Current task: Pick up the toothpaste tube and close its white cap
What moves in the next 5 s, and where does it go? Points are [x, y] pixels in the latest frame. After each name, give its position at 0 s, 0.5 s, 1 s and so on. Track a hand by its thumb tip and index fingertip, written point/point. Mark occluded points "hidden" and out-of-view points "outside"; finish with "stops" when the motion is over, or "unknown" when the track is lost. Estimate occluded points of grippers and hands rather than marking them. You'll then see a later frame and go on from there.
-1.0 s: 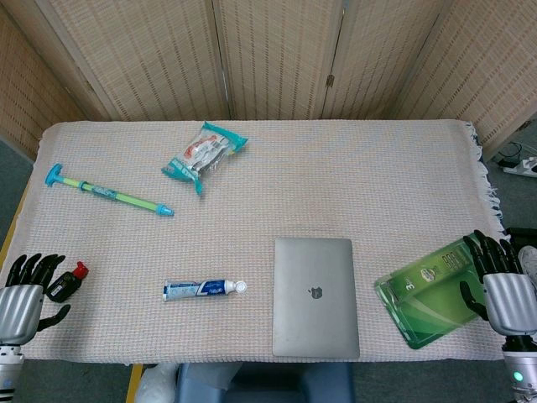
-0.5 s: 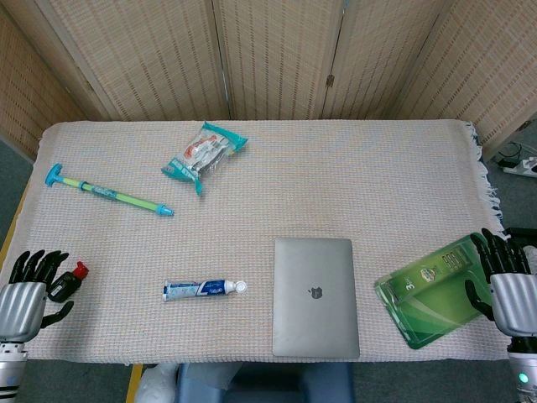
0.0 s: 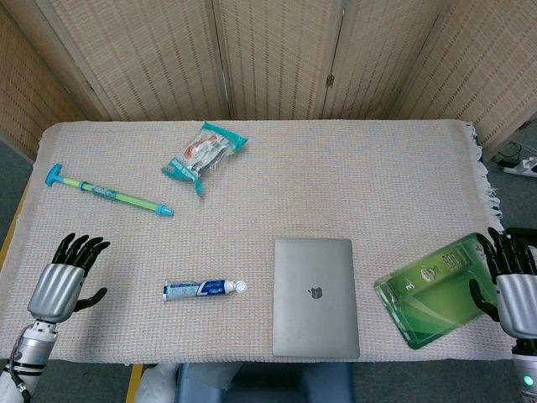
blue and white toothpaste tube: [202, 289] [202, 289] [202, 289] [202, 289] [201, 285] [202, 282] [204, 271] [213, 259] [229, 263] [240, 267] [236, 269]
left robot hand: [106, 289]/[110, 243] [164, 293]/[182, 249] [189, 298]/[215, 258] [194, 301]/[219, 261] [187, 295]/[201, 265] [190, 290]/[197, 272] [190, 283]/[194, 265] [200, 272]/[201, 254] [216, 275]/[218, 255] [227, 279]/[228, 259] [227, 281]/[229, 262]
right robot hand: [472, 280]/[477, 233] [468, 277]/[473, 231] [467, 278]/[472, 232] [467, 278]/[473, 233] [467, 279]/[472, 233] [467, 279]/[473, 233] [458, 277]/[461, 231] [391, 270]/[381, 221] [315, 273]/[292, 226] [281, 269]/[255, 223] [274, 268]/[244, 220]

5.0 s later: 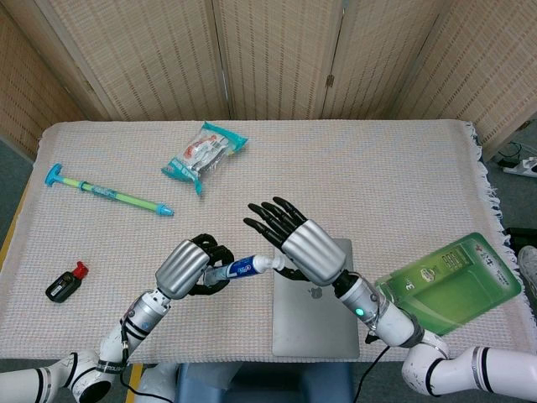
blue and white toothpaste tube: [236, 269] [232, 271] [222, 267] [224, 265] [225, 266] [226, 265] [224, 264] [218, 261] [204, 258] [179, 256] [174, 260]
left robot hand: [227, 281]/[229, 262] [223, 281]/[226, 262] [215, 276]/[218, 257] [218, 275]/[220, 256] [220, 275]/[223, 256] [222, 274]/[224, 255] [221, 273]/[221, 255] [212, 270]/[213, 252] [192, 269]/[196, 249] [164, 265]/[169, 241] [153, 256]/[152, 236]
right robot hand: [274, 268]/[244, 220] [271, 269]/[241, 223] [274, 280]/[244, 232] [253, 295]/[226, 242] [237, 295]/[210, 241] [226, 297]/[202, 240] [221, 299]/[198, 241] [234, 291]/[215, 232] [268, 274]/[255, 212] [318, 269]/[311, 210] [359, 268]/[358, 212]

